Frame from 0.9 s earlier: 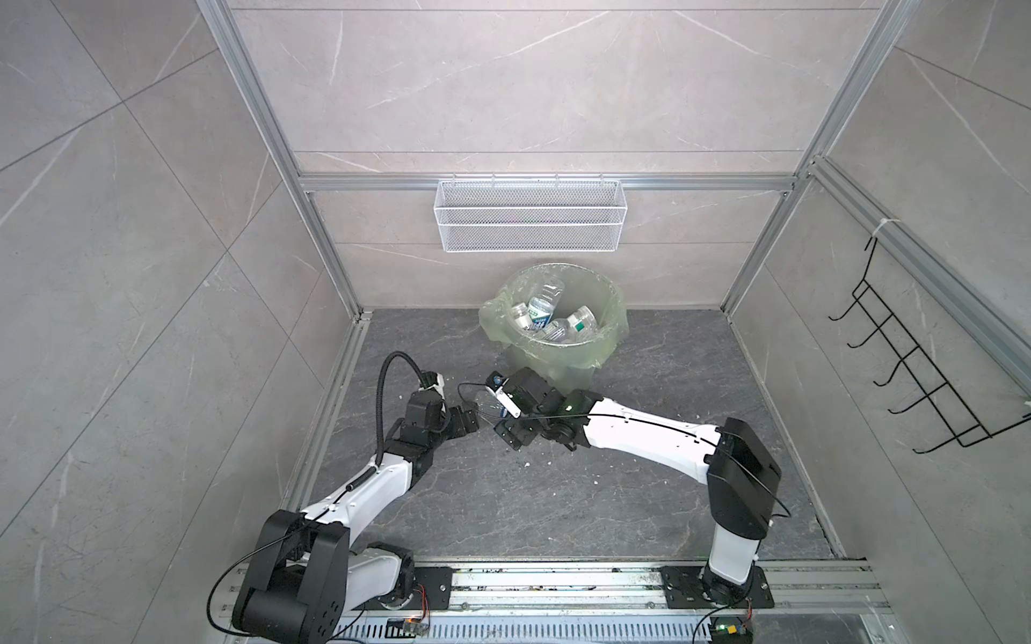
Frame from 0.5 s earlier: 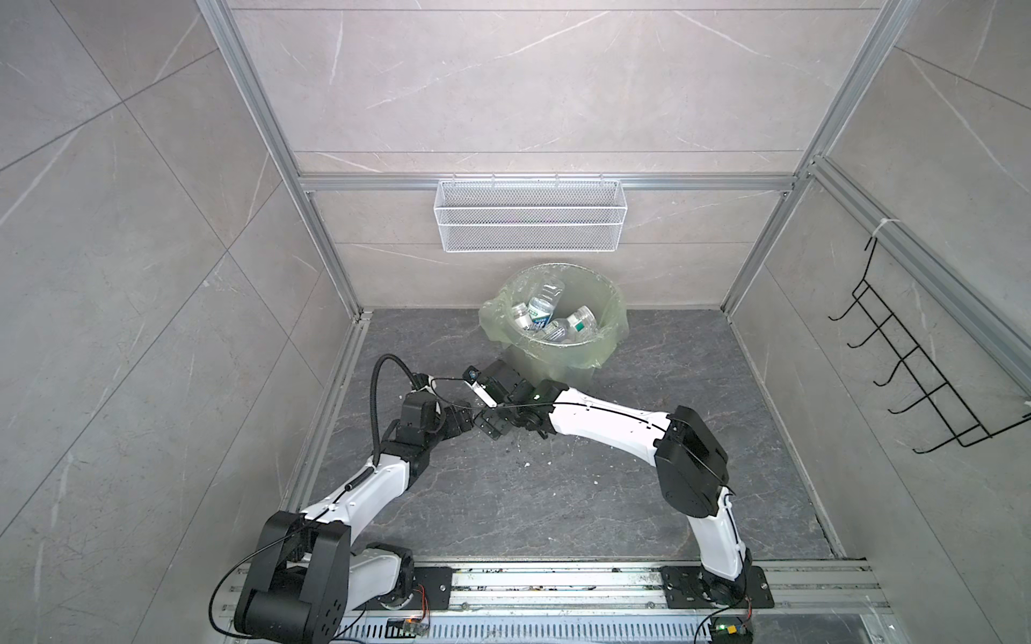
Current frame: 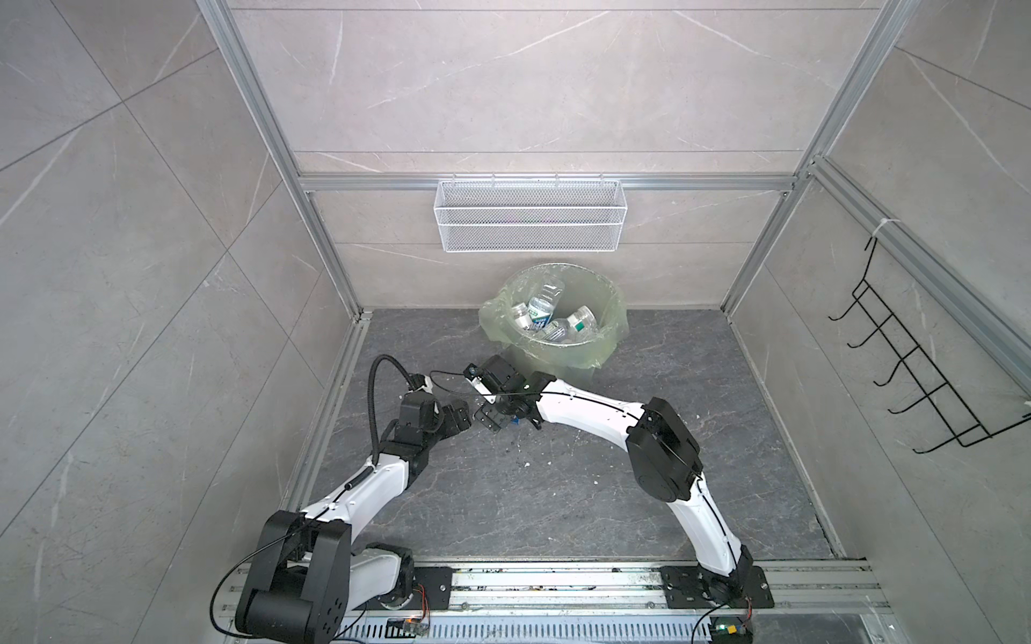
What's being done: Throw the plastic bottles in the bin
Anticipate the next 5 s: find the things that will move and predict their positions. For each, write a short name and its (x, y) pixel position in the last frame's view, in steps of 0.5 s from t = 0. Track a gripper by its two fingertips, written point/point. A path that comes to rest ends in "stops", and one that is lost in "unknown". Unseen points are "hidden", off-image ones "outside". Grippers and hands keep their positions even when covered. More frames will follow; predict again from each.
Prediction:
clear plastic bottle with blue label: (506, 417) (507, 415) (509, 415) (519, 425) (544, 442) (575, 452) (603, 456) (611, 424) (555, 335) (540, 311) (540, 311)
robot's left gripper: (433, 418)/(466, 406) (436, 421)/(468, 408) (439, 423)/(471, 411) (443, 424)/(474, 411) (454, 420)/(485, 411) (476, 414)/(508, 413) (480, 411)/(512, 413) (488, 409)/(519, 414) (489, 412)/(520, 417) (491, 411)/(522, 416) (484, 405)/(517, 410)
robot's right gripper: (485, 416)/(507, 389) (490, 419)/(507, 397) (489, 421)/(505, 402) (496, 429)/(510, 412) (525, 444)/(539, 428) (559, 454)/(575, 441) (588, 452)/(606, 442) (610, 419)/(631, 412) (545, 274)/(594, 271) (577, 297)/(628, 292) (616, 341)/(665, 337)

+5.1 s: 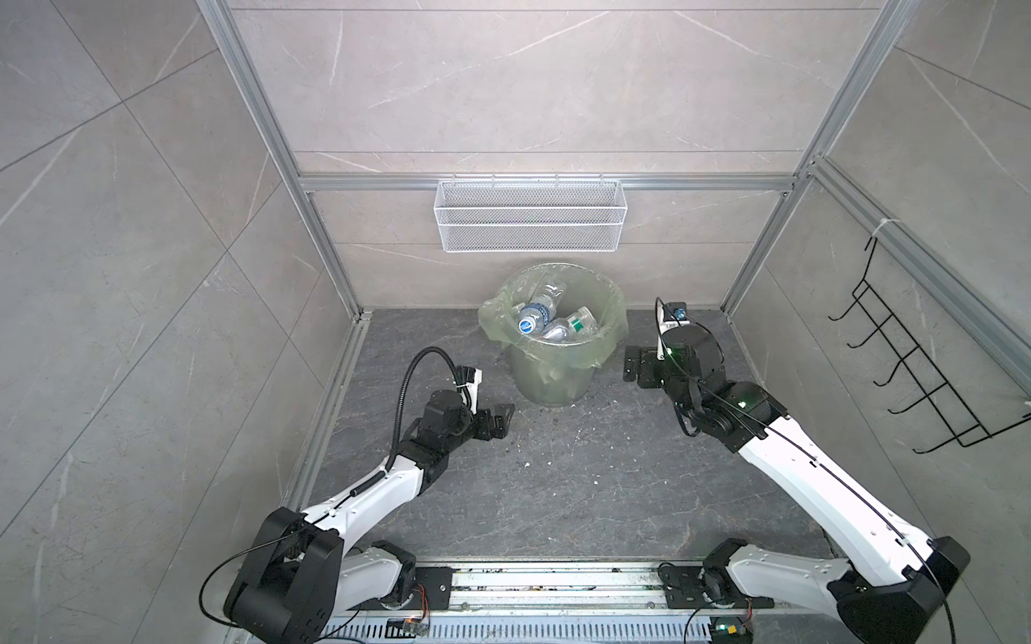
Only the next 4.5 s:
robot's left gripper: (478, 403)/(513, 407) (445, 404)/(483, 401) (416, 406)/(457, 400) (405, 399)/(447, 401) (400, 403)/(439, 404) stops
robot's right gripper: (627, 349)/(675, 348) (653, 377)/(700, 381) (647, 401)/(691, 403) (642, 397)/(685, 398) (639, 398)/(681, 398) (636, 402)/(677, 398) (634, 408)/(675, 401) (620, 407)/(657, 395) (638, 399)/(675, 393) (640, 396)/(677, 392)

